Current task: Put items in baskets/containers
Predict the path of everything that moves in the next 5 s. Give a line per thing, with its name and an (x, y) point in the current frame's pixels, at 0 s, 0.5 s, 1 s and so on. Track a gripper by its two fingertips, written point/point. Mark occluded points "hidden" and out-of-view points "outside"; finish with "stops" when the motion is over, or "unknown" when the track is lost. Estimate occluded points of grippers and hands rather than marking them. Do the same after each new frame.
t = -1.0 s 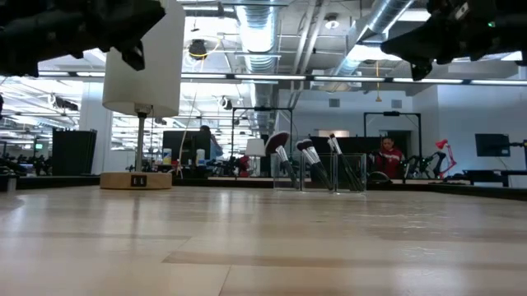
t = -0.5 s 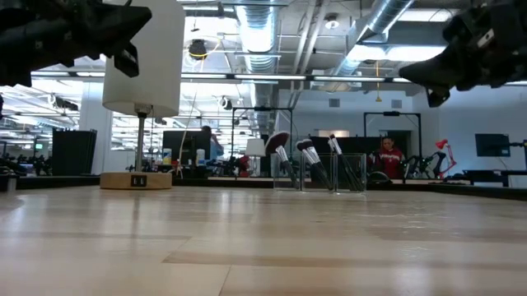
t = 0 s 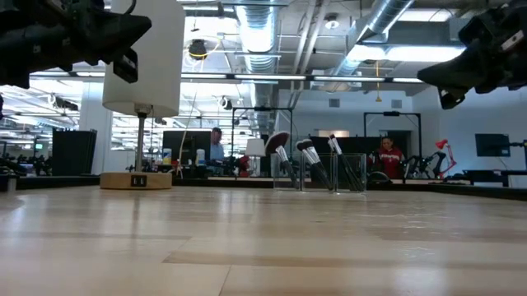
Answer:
robot's left gripper: (149, 22)/(149, 22) (131, 14)/(131, 14) (119, 8)/(119, 8) outside outside (125, 48)/(125, 48) (125, 56)/(125, 56) (129, 59)/(129, 59) stops
robot's right gripper: (417, 75)/(417, 75) (421, 78)/(421, 78) (421, 50)/(421, 50) (417, 64)/(417, 64) (410, 76)/(410, 76) stops

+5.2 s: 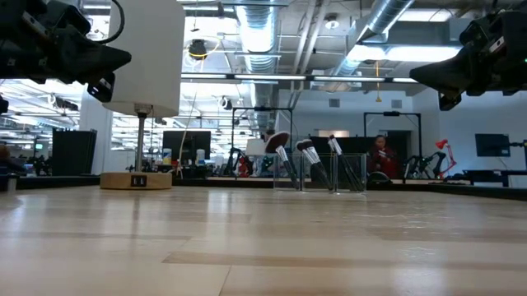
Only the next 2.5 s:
robot's left gripper: (129, 59)/(129, 59) (129, 59)/(129, 59) (129, 59)/(129, 59) (131, 70)/(131, 70) (133, 83)/(133, 83) (133, 84)/(133, 84)

